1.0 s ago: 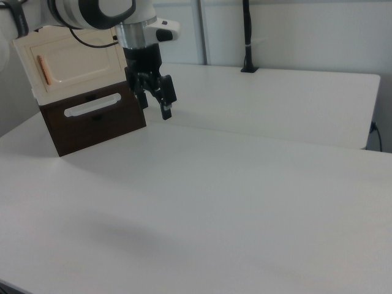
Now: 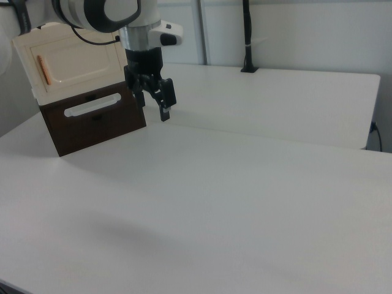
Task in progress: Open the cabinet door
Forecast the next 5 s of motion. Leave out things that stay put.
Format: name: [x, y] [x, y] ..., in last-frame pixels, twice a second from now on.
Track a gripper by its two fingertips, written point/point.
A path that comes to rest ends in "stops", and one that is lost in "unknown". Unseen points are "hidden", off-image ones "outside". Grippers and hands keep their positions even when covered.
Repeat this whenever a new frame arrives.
cream cabinet door with orange handle: [78, 59] [78, 59] [78, 59] [78, 59] [78, 59] [78, 59] [78, 59] [77, 59] [77, 59] [81, 61] [88, 64]
gripper: [166, 119]/[143, 108] [163, 116]/[138, 106] [138, 97]/[110, 89] [104, 79]/[75, 78] [62, 76]/[34, 79] [51, 75]/[34, 79] [58, 67]/[42, 71] [46, 70]/[41, 71] [45, 70]/[41, 71] [46, 72]/[41, 73] [71, 87]/[67, 88]

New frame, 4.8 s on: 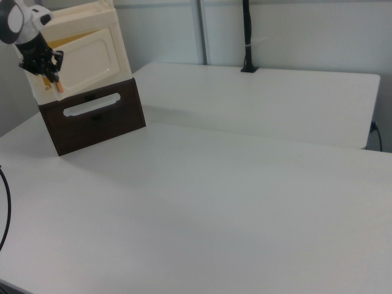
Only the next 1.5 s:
cream cabinet door with orange handle: [84, 63] [96, 64] [109, 64] [115, 63]
gripper: [58, 81]/[54, 82] [110, 92]/[91, 93] [171, 109]/[144, 107] [162, 113]/[138, 107]

